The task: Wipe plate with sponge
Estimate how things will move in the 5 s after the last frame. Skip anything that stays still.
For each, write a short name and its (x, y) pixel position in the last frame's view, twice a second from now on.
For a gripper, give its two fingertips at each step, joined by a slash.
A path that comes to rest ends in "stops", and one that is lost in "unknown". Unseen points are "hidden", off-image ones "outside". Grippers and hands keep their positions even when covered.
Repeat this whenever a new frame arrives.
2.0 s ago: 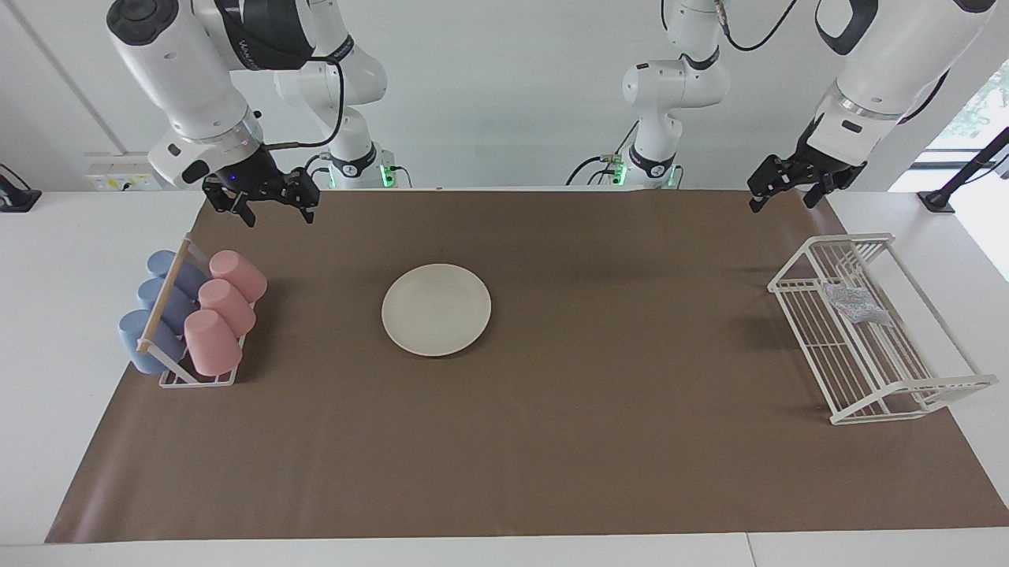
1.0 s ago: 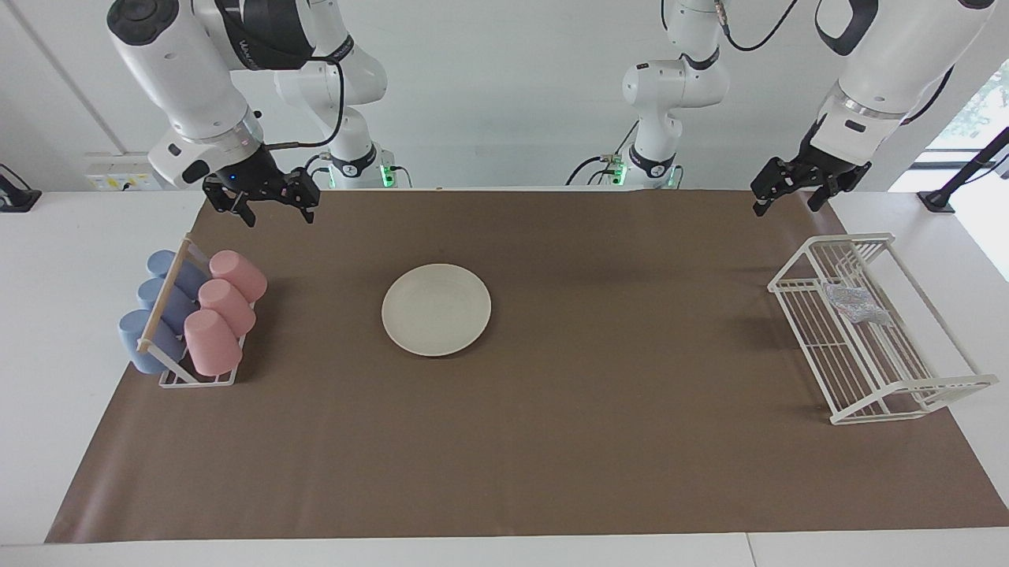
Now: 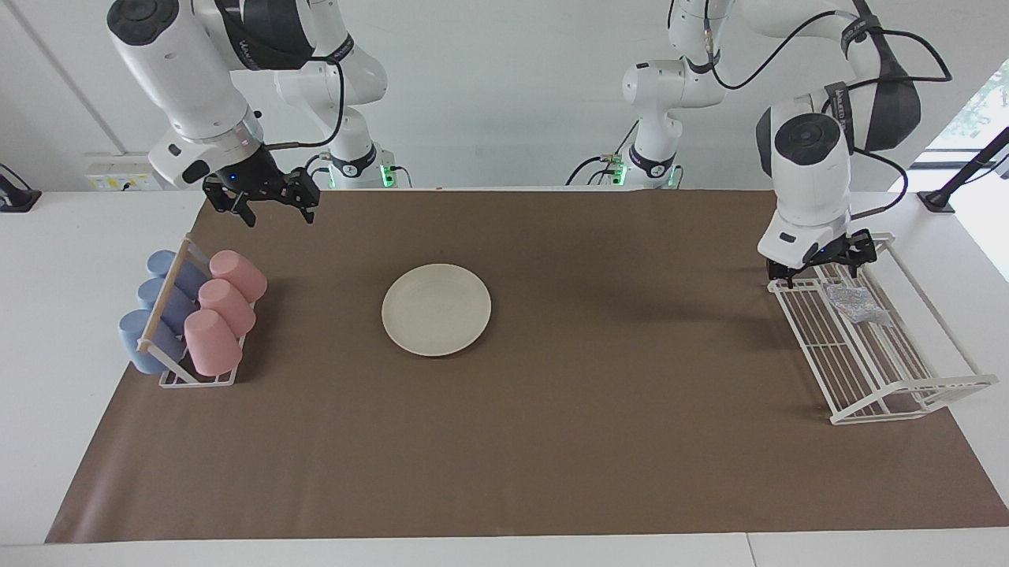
silvery mesh sponge: (858, 304) (858, 304) (858, 304) (858, 304) (862, 306) (864, 304) (829, 282) (748, 255) (688, 233) (602, 217) (549, 220)
robot's left gripper: (794, 284)/(852, 274) (818, 306)/(875, 293) (820, 311)/(875, 294) (821, 313)/(875, 295) (843, 311)/(859, 305) (860, 305)/(863, 304) (827, 278)/(829, 276) (755, 256)/(756, 255) (694, 232)/(694, 232) (615, 214)/(616, 215) (555, 217)/(555, 218)
robot's right gripper: (255, 223)/(309, 220) (255, 223)/(309, 220) (255, 223)/(309, 220) (255, 223)/(310, 220) (256, 223)/(310, 220) (256, 223)/(310, 220) (256, 223)/(311, 220) (257, 222)/(311, 220) (263, 219)/(315, 223) (264, 217)/(314, 225) (282, 227)/(331, 238)

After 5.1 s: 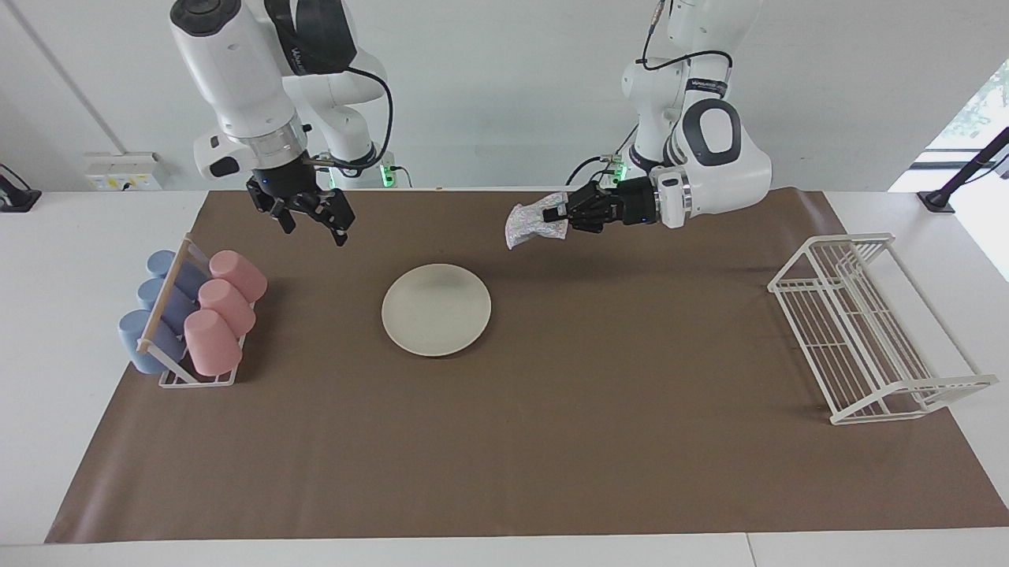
silvery mesh sponge: (536, 221) (523, 217) (519, 217) (517, 217) (517, 217) (517, 217) (517, 217) (517, 217) (519, 219) (521, 221) (489, 255)
robot's right gripper: (295, 231)/(343, 243) (325, 236)/(367, 256) (341, 237)/(378, 260) (412, 220)/(436, 251) (466, 195)/(482, 230) (489, 194)/(503, 229) (498, 202)/(511, 236) (502, 205)/(511, 236) (516, 222)/(517, 227) (516, 224)/(517, 227) (481, 254)/(482, 257)

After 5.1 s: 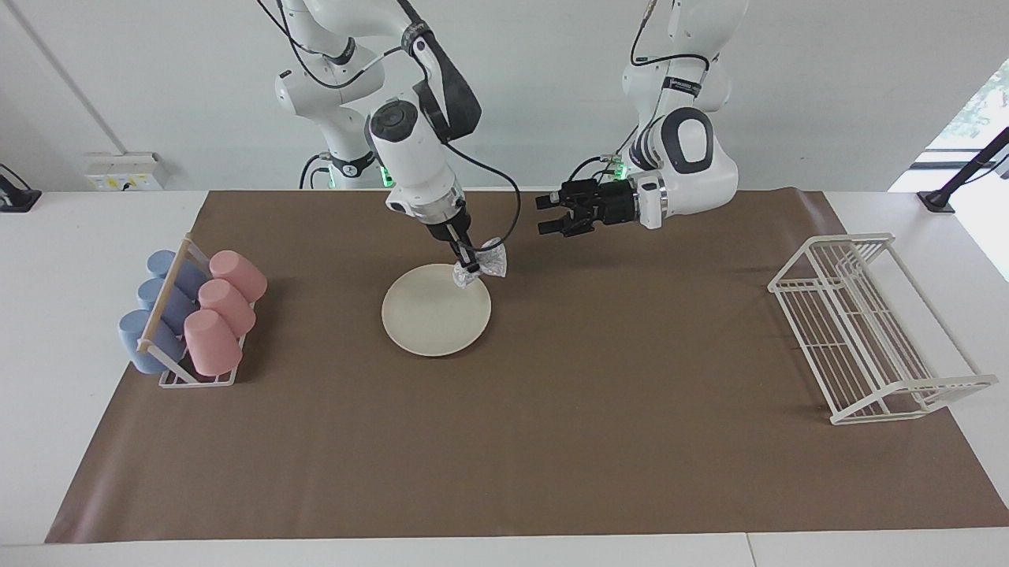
silvery mesh sponge: (481, 263) (462, 293) (443, 300) (446, 300) (456, 297) (425, 310) (453, 300) (492, 274) (535, 242) (564, 226) (562, 229)
robot's left gripper: (538, 204)/(539, 228) (561, 223)/(568, 245) (588, 237)/(602, 256) (592, 242)/(606, 260) (593, 243)/(610, 260) (596, 244)/(617, 261) (596, 244)/(617, 261) (597, 244)/(617, 261) (604, 224)/(613, 244) (592, 209)/(597, 239) (585, 215)/(592, 242)
robot's right gripper: (474, 266)/(475, 269) (454, 296)/(455, 298) (437, 304)/(438, 307) (437, 304)/(438, 306) (451, 300)/(452, 303) (413, 316)/(414, 318) (452, 300)/(453, 302) (484, 281)/(485, 284) (536, 240)/(537, 243) (558, 229)/(559, 232) (555, 231)/(556, 234)

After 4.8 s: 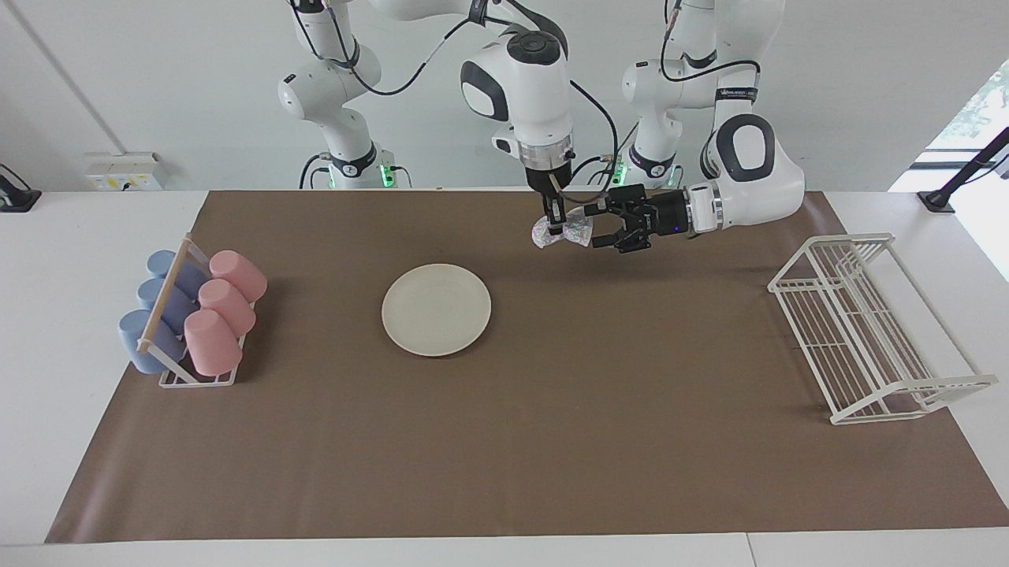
silvery mesh sponge: (563, 228) (560, 230) (560, 230) (562, 232) (568, 235) (581, 242) (599, 247) (638, 247) (699, 238) (762, 232) (821, 241)
robot's left gripper: (587, 212)/(593, 242) (571, 223)/(574, 233) (572, 228)/(572, 229) (573, 228)/(574, 230) (578, 232)/(578, 233) (592, 238)/(593, 239) (606, 240)/(608, 240) (639, 236)/(641, 236) (697, 229)/(700, 228) (752, 227)/(755, 226) (806, 240)/(809, 239)
robot's right gripper: (556, 231)/(557, 234) (554, 232)/(555, 235) (554, 232)/(555, 235) (530, 223)/(541, 249) (394, 200)/(428, 226) (306, 199)/(354, 210) (262, 210)/(314, 211) (253, 241)/(309, 238) (245, 240)/(300, 239) (238, 238)/(293, 235) (233, 241)/(291, 239)

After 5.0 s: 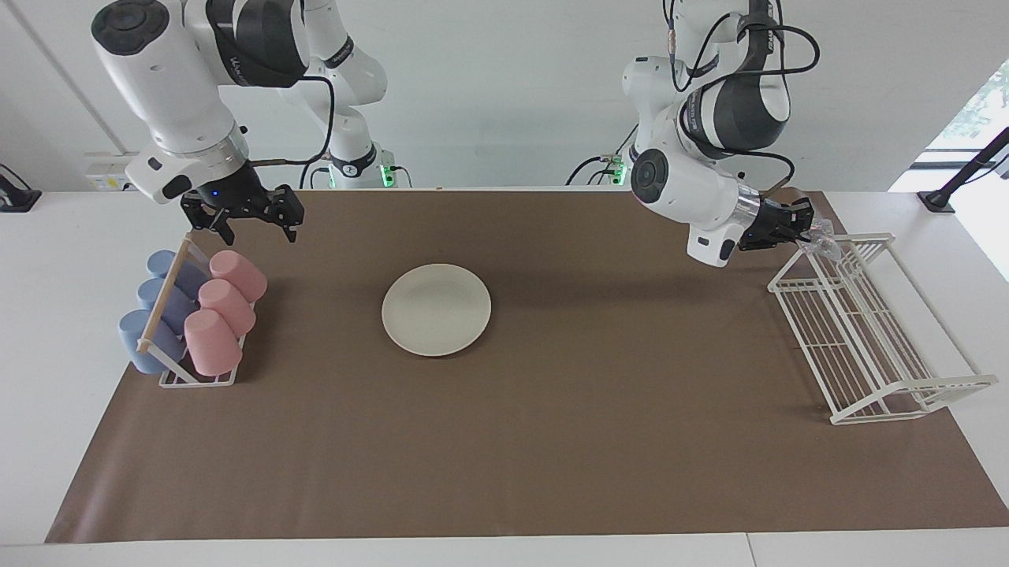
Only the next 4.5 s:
silvery mesh sponge: (820, 239) (855, 280) (874, 308) (874, 319) (871, 321) (866, 319) stops
robot's left gripper: (805, 239)/(808, 238) (840, 285)/(843, 284) (859, 311)/(862, 310) (860, 320)/(863, 319) (850, 326)/(865, 319) (829, 332)/(878, 310) (811, 330)/(862, 307) (791, 287)/(843, 262) (776, 223)/(820, 206) (751, 201)/(800, 193)

